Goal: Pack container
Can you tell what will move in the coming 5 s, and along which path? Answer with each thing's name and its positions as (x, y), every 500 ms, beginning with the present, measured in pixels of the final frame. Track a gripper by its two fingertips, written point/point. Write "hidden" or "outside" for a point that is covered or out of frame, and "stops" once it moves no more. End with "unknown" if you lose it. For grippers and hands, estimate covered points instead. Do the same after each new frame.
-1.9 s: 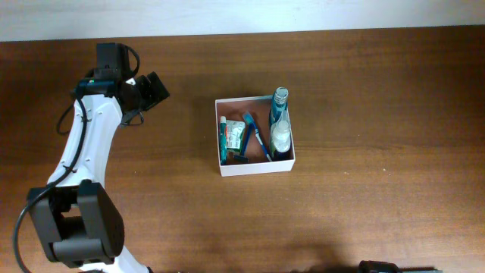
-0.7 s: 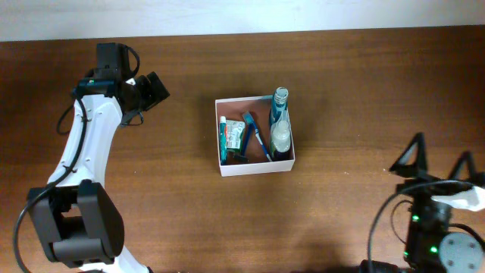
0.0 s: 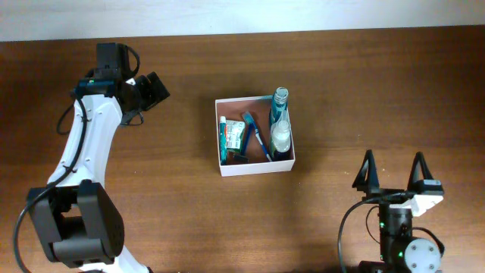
robot's left gripper: (134, 112)/(164, 91) (134, 112)/(164, 91) (134, 112)/(164, 92) (134, 112)/(164, 91) (134, 112)/(164, 92) (125, 113)/(156, 93) (106, 117)/(138, 95) (29, 161)/(74, 126) (42, 239)/(81, 206) (66, 202)/(99, 176) (87, 178)/(122, 161)
robot's right gripper: (370, 150)/(413, 153) (347, 160)/(387, 159) (346, 164)/(386, 165) stops

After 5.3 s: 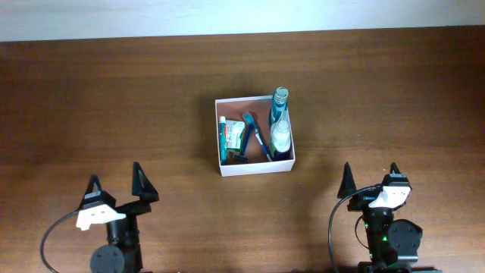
robot's left gripper: (96, 175)/(135, 163) (114, 176)/(153, 168) (118, 176)/(159, 172) stops

